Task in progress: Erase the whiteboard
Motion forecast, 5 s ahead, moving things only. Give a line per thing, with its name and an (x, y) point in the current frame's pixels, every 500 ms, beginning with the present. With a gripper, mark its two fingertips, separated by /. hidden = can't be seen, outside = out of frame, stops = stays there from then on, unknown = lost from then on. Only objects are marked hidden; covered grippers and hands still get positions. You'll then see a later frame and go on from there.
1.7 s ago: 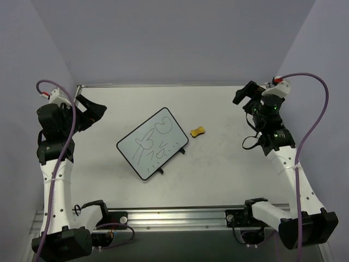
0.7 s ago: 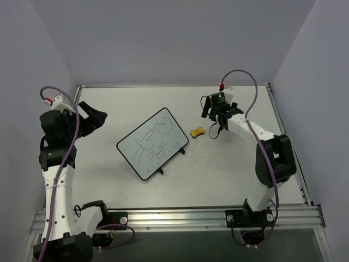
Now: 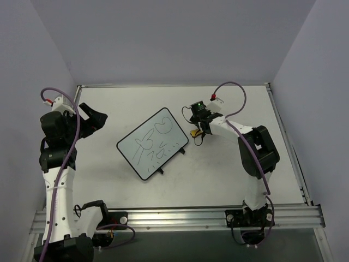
robot's right gripper: (196, 120)/(204, 125) (197, 126)/(204, 131) (196, 127)/(202, 132) (197, 126)/(202, 129) (199, 121)/(205, 123) (193, 124)/(200, 127) (194, 127)/(200, 131) stops

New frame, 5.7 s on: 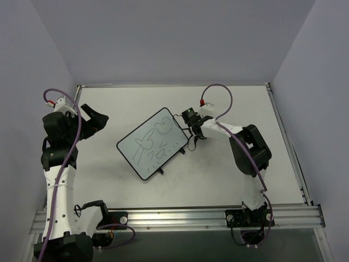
yellow bone-shaped eraser: hidden (190, 112) (180, 119) (176, 123) (174, 126) (172, 128) (171, 130) (166, 128) (157, 129) (170, 127) (165, 124)
robot's left gripper: (92, 125)/(107, 117) (99, 138)/(111, 128) (114, 104)/(127, 99) (132, 110)/(140, 109) (141, 116)/(147, 116) (146, 120)/(149, 120) (150, 124)/(152, 124) stops
robot's right gripper: (197, 130)/(200, 131) (190, 113)/(193, 114) (177, 118)/(180, 119) (174, 124)/(177, 124) (171, 128)/(175, 127) (171, 128)/(175, 127) (170, 130)/(173, 130) (165, 128)/(168, 128) (152, 128)/(155, 127) (171, 126)/(174, 125) (161, 126)/(164, 126)

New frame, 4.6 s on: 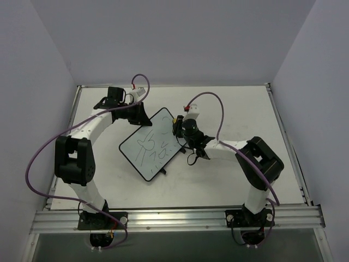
yellow bone-shaped eraser: (176, 126) (162, 123) (171, 120) (162, 128) (149, 137) (138, 146) (154, 140) (158, 139) (145, 150) (151, 151) (165, 147)
robot's right gripper: (173, 125)/(177, 125) (157, 123)/(161, 123) (170, 118)/(173, 118) (164, 126)/(168, 126) (146, 138)/(149, 137) (134, 148)/(137, 146) (152, 138)/(155, 138) (158, 138)/(161, 138) (141, 153)/(144, 152) (150, 150)/(154, 149) (163, 147)/(167, 146)

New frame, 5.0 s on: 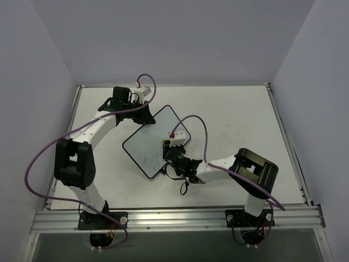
yellow bone-shaped eraser: (165, 147) (150, 152) (137, 153) (142, 159) (155, 149) (169, 139) (176, 137) (166, 145) (159, 149) (179, 142) (179, 142)
robot's right gripper: (163, 147)/(167, 146) (147, 152)/(150, 151) (133, 154)/(136, 152) (138, 159)/(141, 158) (146, 154)/(150, 153) (166, 137)/(169, 137) (176, 135)/(179, 135) (157, 149)/(161, 148) (157, 149)/(160, 149) (178, 141)/(181, 141) (178, 140)/(181, 141)

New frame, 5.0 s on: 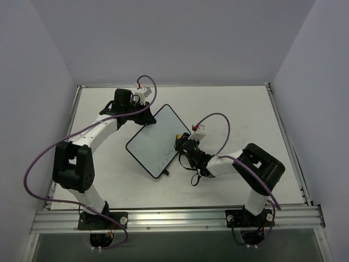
black-framed whiteboard: (159, 141) (156, 143) (155, 143) (154, 144) (154, 144) (153, 144) (153, 144) (153, 144) (152, 142) (151, 142) (149, 142)
yellow bone-shaped eraser: (179, 142) (178, 141) (182, 136) (181, 132) (180, 133) (174, 138) (161, 148) (158, 154) (166, 150) (164, 151) (157, 155)
robot's left gripper: (154, 121)/(156, 122) (150, 123)/(152, 123) (149, 123)/(150, 124) (148, 124)/(150, 124) (148, 124)/(149, 124) (147, 124)/(148, 124) (146, 124)/(148, 124) (146, 124)/(147, 124) (145, 123)/(146, 123) (144, 123)/(146, 123) (142, 122)/(143, 122)
robot's right gripper: (178, 140)/(181, 141) (177, 140)/(180, 141) (180, 136)/(183, 136) (178, 131)/(182, 132) (177, 132)/(180, 132) (171, 137)/(174, 138) (158, 148)/(161, 148) (152, 155)/(155, 155) (170, 148)/(173, 148) (169, 148)/(172, 149) (155, 154)/(159, 154)

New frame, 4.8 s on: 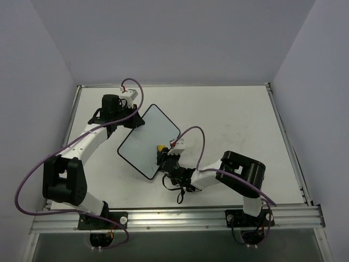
black-framed whiteboard: (149, 142) (148, 142) (147, 142) (145, 138) (144, 132) (144, 130) (145, 129) (144, 130) (144, 130) (145, 128) (142, 127)
yellow bone-shaped eraser: (161, 153) (151, 160) (147, 163) (146, 163) (150, 153) (156, 141) (159, 137) (158, 137) (158, 137) (157, 137) (156, 140)
robot's left gripper: (142, 122)/(143, 122) (141, 122)/(143, 122) (141, 122)/(143, 122) (138, 120)/(140, 121) (133, 115)/(134, 115) (132, 114)/(134, 114) (132, 115)/(134, 115) (130, 117)/(136, 116) (132, 122)/(136, 122) (136, 120)/(136, 120) (136, 118)/(136, 117)
robot's right gripper: (158, 153)/(161, 153) (148, 160)/(151, 160) (141, 166)/(145, 166) (143, 164)/(146, 163) (147, 154)/(150, 154) (155, 137)/(158, 137) (156, 138)/(159, 138) (156, 138)/(159, 138) (155, 138)/(158, 138) (155, 137)/(158, 137) (154, 141)/(157, 141)

